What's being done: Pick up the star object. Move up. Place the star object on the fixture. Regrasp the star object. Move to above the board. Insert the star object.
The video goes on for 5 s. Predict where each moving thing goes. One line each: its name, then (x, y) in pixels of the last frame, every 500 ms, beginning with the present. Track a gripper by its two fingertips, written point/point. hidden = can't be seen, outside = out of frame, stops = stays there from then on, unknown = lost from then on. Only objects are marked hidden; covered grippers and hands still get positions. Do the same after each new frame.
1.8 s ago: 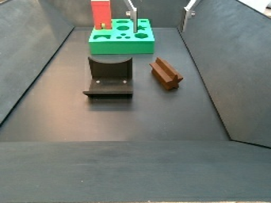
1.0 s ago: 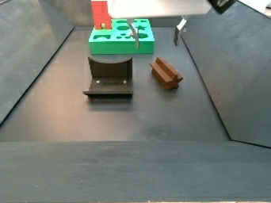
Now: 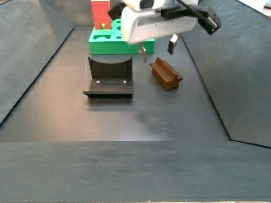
brown star peg: (166, 74) (167, 74) (167, 73) (166, 73) (167, 60) (169, 47) (170, 34) (164, 18) (151, 11) (132, 12) (113, 13)
gripper: (144, 60)/(168, 53) (147, 71)/(169, 64) (154, 69)/(163, 66) (152, 68)/(162, 65) (151, 62)/(162, 59) (152, 48)/(163, 46) (153, 32)/(165, 30) (152, 12)/(165, 11) (137, 2)/(154, 2) outside (105, 1)/(123, 1)

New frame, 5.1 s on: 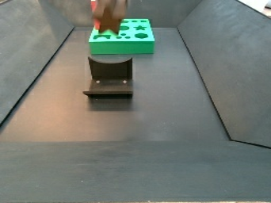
brown star peg: (110, 13) (109, 27) (109, 41) (109, 61) (108, 71) stops
gripper: (103, 8)/(121, 8) (99, 20)/(115, 20) (100, 18)/(116, 19) (102, 46)/(117, 46) (102, 59)/(116, 58) (101, 59)/(115, 59) (90, 48)/(122, 47) (85, 21)/(121, 21) (88, 5)/(123, 4) (89, 7)/(124, 4) (89, 9)/(124, 6)

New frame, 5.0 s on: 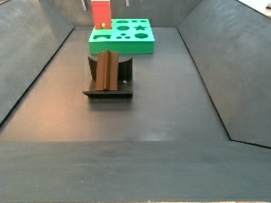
brown star peg: (107, 71) (107, 71) (107, 71) (107, 71) (107, 71) (107, 71) (107, 71) (106, 64) (104, 56) (102, 47) (98, 31)
gripper: (89, 9)/(124, 6) (89, 8)/(126, 6) (89, 6)/(127, 5) (89, 6)/(127, 3) (90, 10)/(128, 7) (94, 36)/(129, 33) (96, 58)/(128, 56) (96, 69)/(127, 67) (104, 68)/(118, 67) (97, 49)/(113, 48) (92, 26)/(108, 25)

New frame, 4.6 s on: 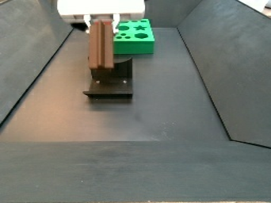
brown star peg: (101, 45) (98, 28) (94, 10) hidden hidden hidden hidden hidden hidden (139, 0) (138, 0)
gripper: (96, 45)/(112, 44) (91, 20)/(108, 20) outside outside outside outside outside outside outside outside outside

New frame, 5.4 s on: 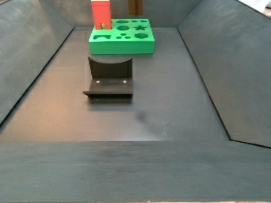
brown star peg: (135, 1) (137, 2) (136, 6) (137, 7) (139, 8) (140, 14) (140, 14) stops
gripper: outside outside (133, 0)/(141, 1) (133, 1)/(142, 2) (136, 3)/(144, 4) (137, 8)/(145, 9) (137, 9)/(145, 10) (138, 9)/(146, 10) (138, 9)/(146, 10) (141, 9)/(148, 10) (140, 8)/(146, 10)

